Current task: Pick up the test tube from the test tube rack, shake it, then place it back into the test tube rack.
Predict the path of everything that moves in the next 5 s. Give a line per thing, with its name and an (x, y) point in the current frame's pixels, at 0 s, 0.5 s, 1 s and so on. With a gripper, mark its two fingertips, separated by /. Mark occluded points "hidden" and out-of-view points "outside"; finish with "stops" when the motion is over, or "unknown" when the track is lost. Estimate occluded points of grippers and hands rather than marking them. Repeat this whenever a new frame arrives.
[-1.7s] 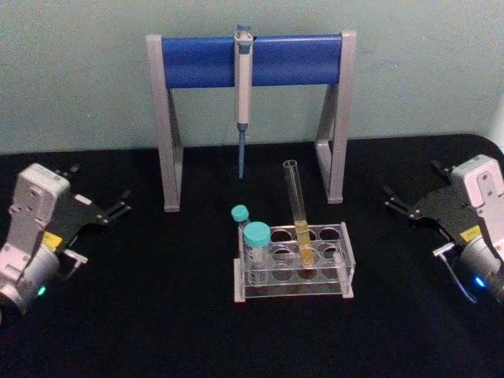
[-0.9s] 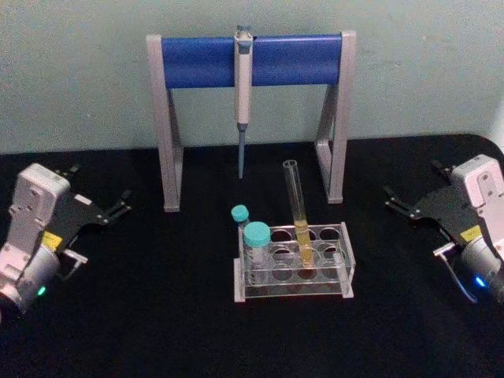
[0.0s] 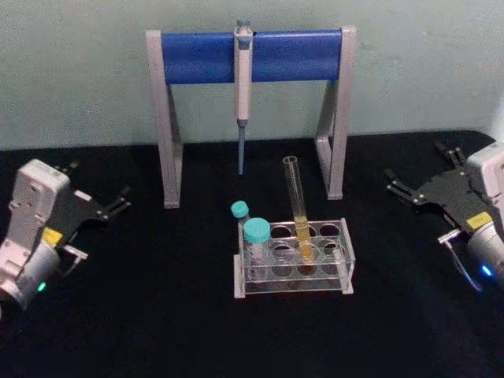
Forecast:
glass test tube with yellow liquid: (299, 215) (299, 215) (299, 215) (299, 215) (299, 215) (299, 215) (300, 215) (302, 214) (302, 214) (304, 208) (321, 171)
robot's right gripper: (393, 180)/(439, 154) (374, 175)/(419, 143) (320, 212)/(355, 172) (290, 210)/(324, 173) (281, 206)/(315, 174) (280, 207)/(314, 175) (280, 206)/(312, 176) (287, 199)/(305, 182) (293, 195)/(301, 187) (296, 192)/(304, 184) (315, 146)/(325, 140)

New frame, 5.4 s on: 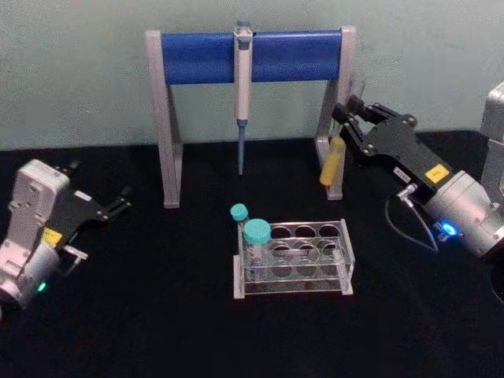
glass test tube with yellow liquid: (342, 132) (345, 145) (349, 159) (352, 172) (347, 146) (326, 149) (340, 158) (366, 158) (366, 159) (366, 160) (362, 155)
robot's right gripper: (341, 116)/(351, 109) (345, 116)/(355, 109) (334, 119)/(344, 111) (346, 160)/(354, 151) (348, 135)/(358, 126) (315, 126)/(323, 119) (342, 160)/(348, 153) (357, 139)/(366, 130) (330, 122)/(339, 114) (337, 159)/(343, 151) (359, 141)/(368, 132)

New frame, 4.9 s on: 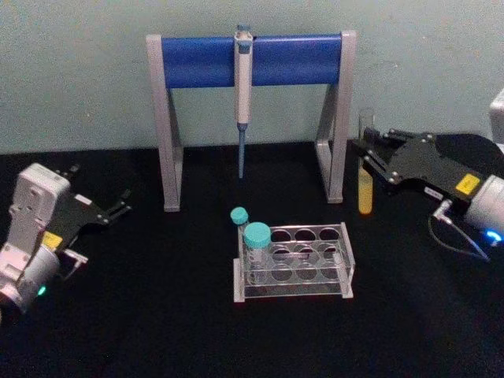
glass test tube with yellow liquid: (365, 161) (347, 130) (334, 146) (331, 157) (322, 173) (313, 189) (307, 203) (305, 211) (304, 216) stops
robot's right gripper: (359, 147)/(368, 138) (346, 116)/(356, 108) (333, 131)/(341, 123) (329, 143)/(337, 134) (314, 164)/(321, 155) (305, 177)/(313, 169) (301, 190)/(308, 181) (299, 197)/(306, 189) (298, 201)/(304, 193) stops

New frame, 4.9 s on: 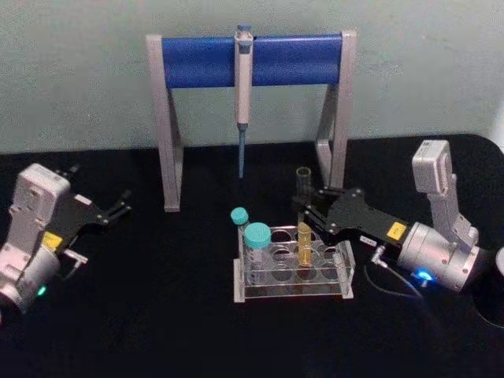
robot's right gripper: (298, 202)/(304, 193) (294, 205)/(306, 189) (287, 213)/(313, 182) (287, 215)/(314, 180) (329, 150)/(369, 124) (372, 178)/(418, 161) (374, 203)/(418, 187) stops

